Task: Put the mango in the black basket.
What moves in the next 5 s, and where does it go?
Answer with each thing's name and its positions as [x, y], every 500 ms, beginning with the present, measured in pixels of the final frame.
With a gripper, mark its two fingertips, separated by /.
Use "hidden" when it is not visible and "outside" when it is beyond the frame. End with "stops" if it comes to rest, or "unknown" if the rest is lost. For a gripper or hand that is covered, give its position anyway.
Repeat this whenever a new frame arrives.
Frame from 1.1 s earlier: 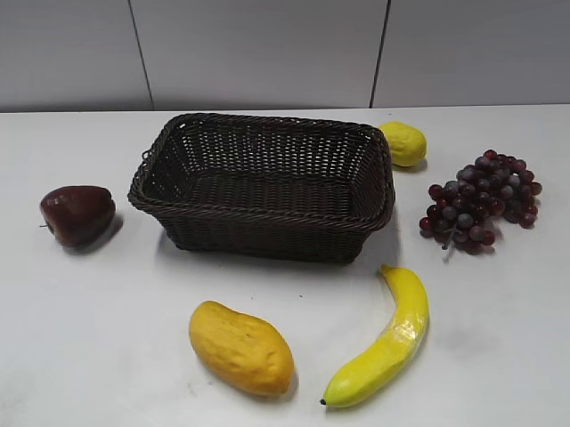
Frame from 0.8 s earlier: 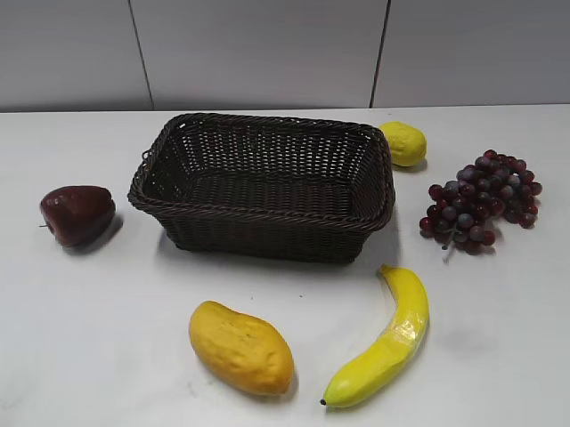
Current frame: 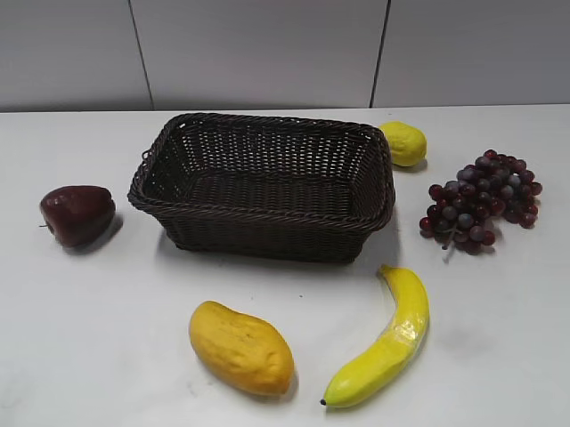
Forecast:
orange-yellow mango: [241, 348] [241, 348] [241, 348] [241, 348] [241, 348] [241, 348] [241, 349] [239, 319] [216, 168] [259, 122] [267, 163]
robot's right gripper: outside outside [382, 313]/[410, 267] [281, 350]/[311, 296] [249, 332]/[280, 282] [231, 374]/[261, 320] [234, 382]/[264, 333] [235, 365]/[265, 314] [222, 160]/[241, 106] [277, 144]/[276, 98] [285, 187]/[281, 149]

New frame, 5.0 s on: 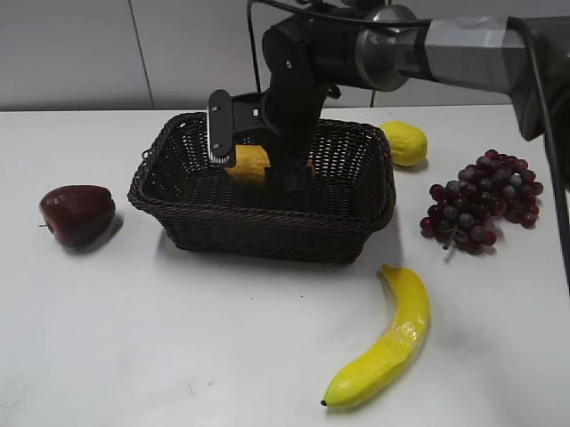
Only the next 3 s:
orange-yellow mango: [268, 166] [271, 178] stops
robot's right gripper: [284, 188]/[280, 149] [286, 188]/[283, 145] [313, 91]/[333, 45] [459, 49]/[511, 35] outside outside outside

